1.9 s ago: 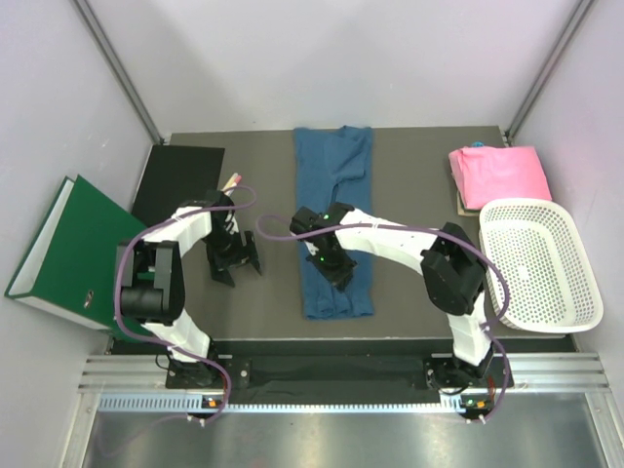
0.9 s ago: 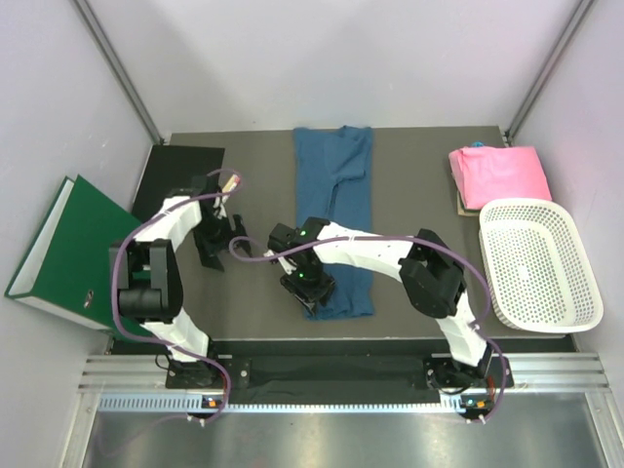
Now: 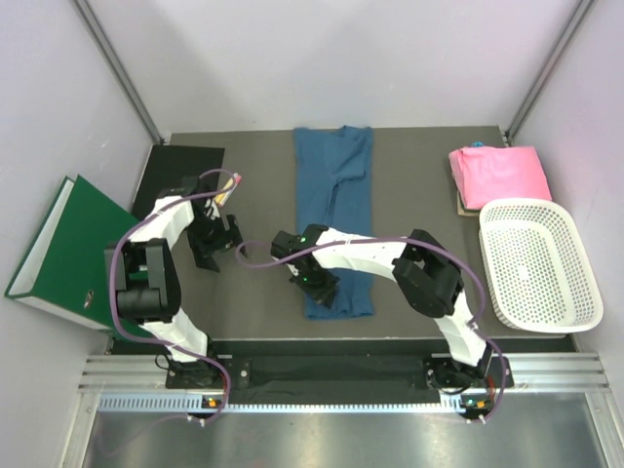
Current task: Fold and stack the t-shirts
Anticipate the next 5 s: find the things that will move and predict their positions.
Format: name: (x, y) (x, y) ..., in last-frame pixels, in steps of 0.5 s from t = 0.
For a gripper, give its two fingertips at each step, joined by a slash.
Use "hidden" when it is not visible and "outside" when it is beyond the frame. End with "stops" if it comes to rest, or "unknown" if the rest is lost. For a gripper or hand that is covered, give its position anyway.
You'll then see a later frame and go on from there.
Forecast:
blue t-shirt: (335, 222) (336, 223) (336, 223) (336, 223) (336, 224) (336, 224) (335, 224) (334, 208) (332, 193) stops
robot's left gripper: (220, 270)/(246, 257) (224, 273)/(249, 259) (233, 285)/(258, 271) (290, 309)/(313, 299) (315, 323)/(328, 318) (316, 319)/(316, 319) (304, 321)/(304, 321) (312, 274)/(312, 274) (297, 231)/(297, 231) (296, 196)/(316, 189) (271, 226)/(299, 216)
robot's right gripper: (327, 305)/(328, 305) (344, 304)/(344, 304) (343, 303)/(373, 290) (371, 300)/(395, 305) (368, 309)/(383, 313) (371, 307)/(371, 307) (377, 307)/(377, 307) (373, 290)/(373, 291) (362, 241)/(363, 241) (358, 204)/(363, 204) (359, 199)/(389, 202)

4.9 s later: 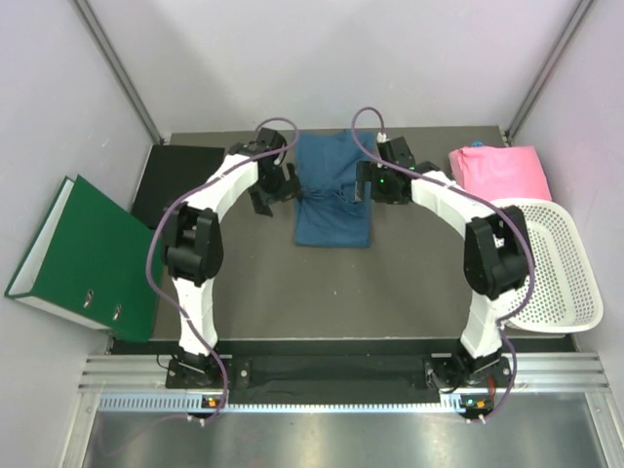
blue t-shirt: (333, 188) (333, 188) (333, 190) (333, 201) (333, 213) (333, 212) (334, 210) stops
robot's left gripper: (274, 215)/(302, 205) (280, 247)/(303, 237) (300, 241)/(300, 240) (297, 262)/(297, 262) (292, 249)/(292, 249) (298, 199)/(298, 199) (299, 174)/(299, 174) (281, 181)/(305, 168) (281, 184)/(307, 170) (306, 229)/(330, 214) (304, 234)/(328, 220)
robot's right gripper: (357, 199)/(387, 201) (360, 237)/(387, 243) (357, 242)/(361, 243) (361, 257)/(363, 257) (367, 256)/(368, 257) (364, 219)/(365, 219) (361, 189)/(362, 189) (361, 179)/(387, 186) (374, 182)/(374, 182) (355, 193)/(355, 193) (351, 182)/(351, 182)

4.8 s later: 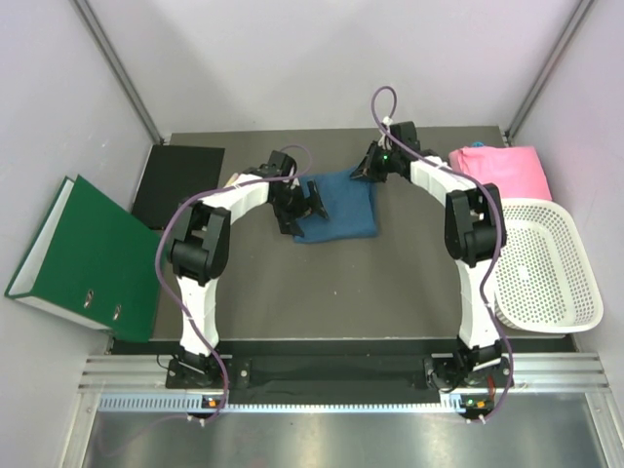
stack of folded shirts with a pink one: (499, 178) (499, 178) (499, 178) (499, 178) (499, 178) (504, 177) (495, 178) (449, 180) (430, 181) stops
robot's left gripper: (304, 234)/(329, 220) (300, 222)/(326, 210) (292, 211)/(320, 203) (287, 218)/(313, 210) (281, 219)/(307, 209) (282, 219)/(307, 210) (281, 224)/(306, 214) (280, 225)/(305, 215) (274, 224)/(300, 214) (282, 221)/(305, 211) (296, 211)/(302, 208)
robot's right gripper: (351, 177)/(351, 177) (364, 181)/(367, 182) (429, 125)/(467, 123) (420, 197)/(436, 179) (453, 204)/(469, 188) (476, 205)/(481, 201) (467, 203)/(469, 201) (415, 202)/(416, 200) (391, 213)/(401, 204) (361, 195)/(394, 185) (363, 195)/(392, 200)

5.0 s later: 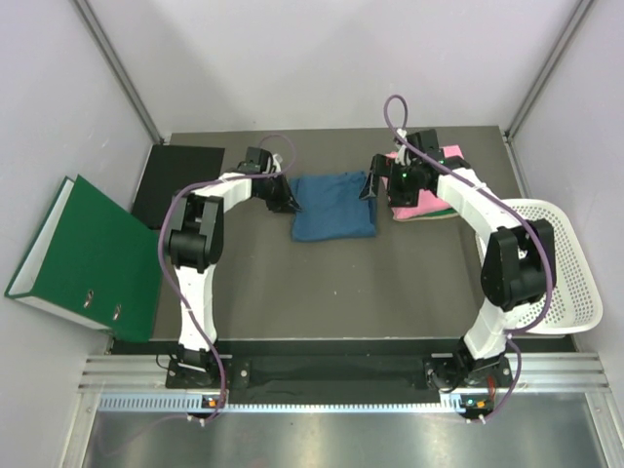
blue t-shirt: (333, 207) (331, 208) (327, 209) (326, 208) (353, 185) (386, 178) (418, 172) (427, 169) stops
robot's left gripper: (300, 211)/(301, 211) (295, 214)/(295, 214) (293, 215)/(293, 215) (277, 215)/(299, 204) (244, 202)/(270, 189) (246, 231)/(271, 218) (245, 231)/(271, 218) (244, 234)/(270, 221) (244, 236)/(271, 223) stops
robot's right gripper: (361, 198)/(388, 205) (354, 213)/(379, 222) (342, 197)/(365, 205) (345, 210)/(347, 210) (362, 167)/(364, 166) (420, 146)/(422, 146) (448, 159)/(450, 160) (445, 169)/(458, 170) (441, 144)/(476, 143) (359, 172)/(359, 172) (370, 202)/(370, 202)

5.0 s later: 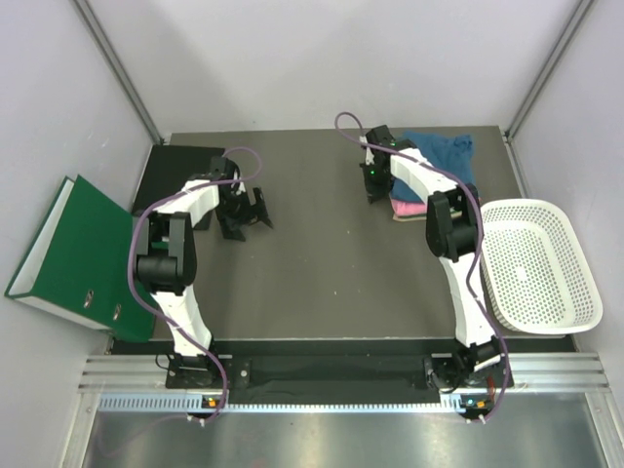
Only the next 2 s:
blue t-shirt: (432, 168) (452, 165) (490, 163) (507, 165) (505, 165)
stack of folded shirts with a pink one: (430, 182) (444, 182) (480, 179) (498, 178) (498, 178)
robot's right gripper: (371, 202)/(372, 202) (400, 200)/(400, 200) (443, 197)/(443, 197) (449, 198)/(457, 199) (362, 186)/(392, 179)

